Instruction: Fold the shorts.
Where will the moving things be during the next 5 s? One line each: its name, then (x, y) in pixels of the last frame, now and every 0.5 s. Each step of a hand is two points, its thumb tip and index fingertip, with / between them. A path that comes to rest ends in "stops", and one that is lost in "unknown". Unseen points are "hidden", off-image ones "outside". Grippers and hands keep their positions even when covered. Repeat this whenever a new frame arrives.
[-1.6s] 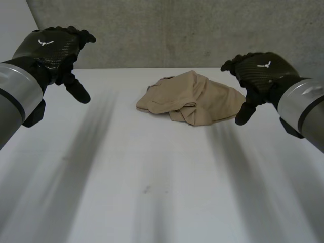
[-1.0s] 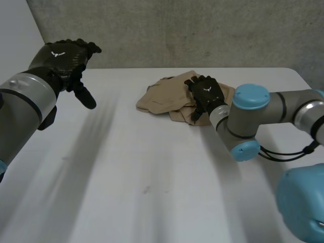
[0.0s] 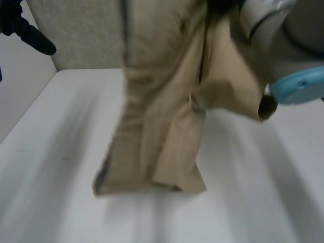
tan shorts: (177, 89) (188, 123) (200, 158) (192, 169) (118, 116) (122, 117) (145, 132) (168, 147) (167, 138) (160, 103) (156, 108)
left robot hand: (52, 51)/(58, 0) (92, 112)/(99, 62) (132, 174)/(140, 125) (147, 190)/(153, 144) (84, 76)/(77, 46) (80, 89)/(77, 57) (91, 133)/(97, 95) (103, 178)/(116, 134) (107, 147)/(113, 135) (93, 100)/(98, 87) (95, 128)/(101, 108)
right robot hand: (216, 10)/(208, 0) (225, 67)/(214, 43) (233, 125)/(221, 85) (243, 160)/(228, 111) (256, 149)/(241, 99) (246, 163)/(231, 112) (230, 182)/(215, 133) (214, 202)/(199, 153) (206, 161)/(199, 143) (218, 81)/(208, 65) (221, 87)/(208, 70)

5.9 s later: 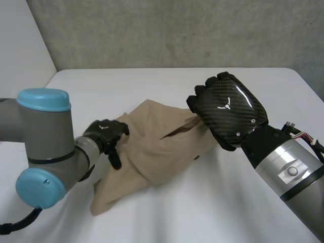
tan shorts: (154, 150) (159, 148) (168, 154) (165, 153) (163, 150) (180, 62) (164, 106) (159, 130) (165, 64) (170, 36) (170, 94)
left robot hand: (117, 167)/(127, 133) (115, 148)/(120, 133) (114, 153)/(117, 139) (113, 147)/(116, 135) (112, 144)/(114, 133) outside (88, 102)/(90, 85) (80, 85)/(83, 66) outside outside outside
right robot hand: (214, 133)/(195, 112) (229, 129)/(215, 109) (239, 143)/(227, 102) (254, 193)/(236, 147) (245, 178)/(238, 158) outside (237, 90)/(232, 76) (263, 93)/(252, 77) outside outside outside

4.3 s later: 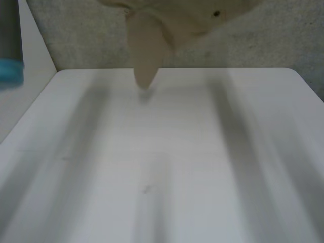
tan shorts: (170, 13) (170, 71) (170, 129) (171, 175) (171, 175) (171, 175) (171, 175) (170, 172) (168, 170) stops
left robot hand: outside outside outside (104, 158)/(119, 114) (118, 147)/(133, 115) (132, 136)/(148, 116) (140, 132)/(151, 122) (119, 135)/(132, 123) (108, 140)/(119, 123) (105, 141)/(115, 126) (102, 142)/(111, 130)

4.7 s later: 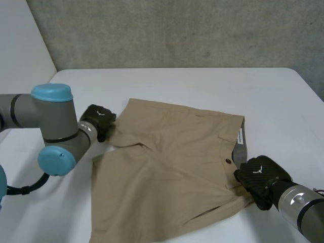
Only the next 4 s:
tan shorts: (168, 170) (168, 170) (168, 170) (167, 170) (166, 169) (165, 168) (165, 168) (176, 157) (178, 169)
left robot hand: (102, 140)/(112, 127) (101, 144)/(111, 131) (100, 148)/(109, 135) (99, 162)/(108, 146) (95, 216)/(109, 180) (98, 239)/(110, 205) (105, 241)/(111, 224) (60, 186)/(65, 170) (114, 146)/(121, 129)
right robot hand: (252, 196)/(239, 179) (252, 196)/(239, 179) (252, 196)/(239, 180) (251, 194)/(239, 178) (246, 179)/(238, 167) (244, 174)/(237, 163) (245, 175)/(237, 164) (283, 183)/(269, 169) (269, 165)/(259, 150)

